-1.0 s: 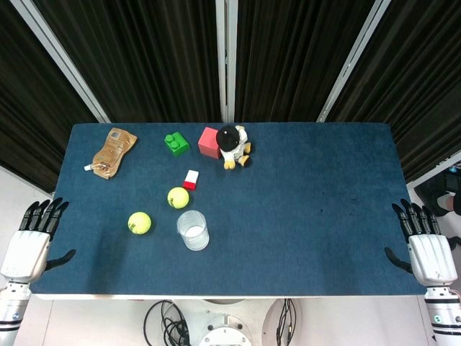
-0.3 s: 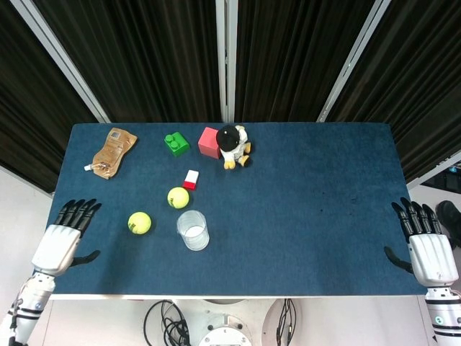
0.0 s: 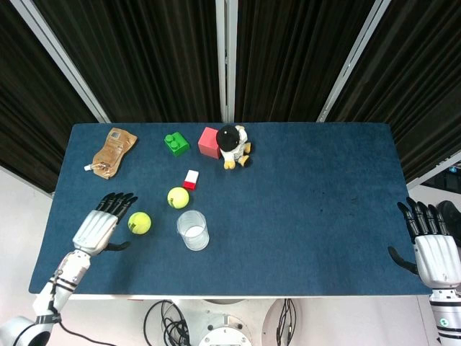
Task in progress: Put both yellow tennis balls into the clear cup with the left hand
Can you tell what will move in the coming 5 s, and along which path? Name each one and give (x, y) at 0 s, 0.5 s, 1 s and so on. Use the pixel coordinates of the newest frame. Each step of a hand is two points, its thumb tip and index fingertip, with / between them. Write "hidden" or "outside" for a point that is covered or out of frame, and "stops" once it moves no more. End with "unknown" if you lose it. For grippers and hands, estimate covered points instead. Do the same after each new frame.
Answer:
yellow tennis ball: (139, 223) (139, 223) (138, 224) (133, 211) (145, 215) (176, 223) (191, 219) (191, 221) (194, 233) stops
left robot hand: (130, 243)/(138, 197) (138, 239)/(151, 196) (138, 238)/(148, 215) (138, 223)/(142, 200) (152, 230)/(155, 205) (182, 239)/(188, 213) (197, 235)/(203, 211) (196, 235)/(202, 212) (194, 232)/(206, 200) (177, 186)/(181, 156) (170, 200)/(181, 169)
right robot hand: (389, 247)/(398, 202) (395, 247)/(406, 201) (395, 246)/(407, 201) (391, 246)/(400, 202) (383, 247)/(388, 203) (381, 249)/(383, 206) (383, 248)/(388, 204) (384, 249)/(390, 205) (385, 249)/(391, 205) (387, 248)/(393, 204) (390, 247)/(397, 203)

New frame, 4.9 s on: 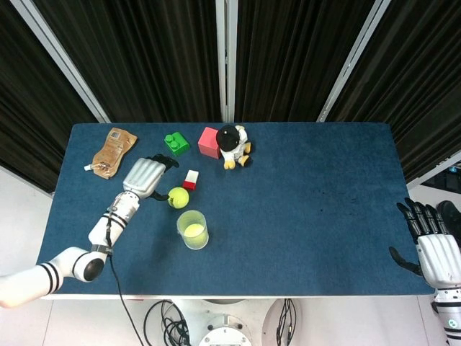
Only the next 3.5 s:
yellow tennis ball: (178, 197) (178, 197) (178, 198) (180, 198) (173, 196) (173, 208) (187, 221) (193, 229)
left robot hand: (169, 197)/(179, 167) (175, 210)/(191, 180) (175, 210)/(188, 183) (177, 210)/(189, 189) (172, 209)/(180, 185) (173, 223)/(180, 196) (184, 235)/(194, 209) (184, 236)/(205, 195)

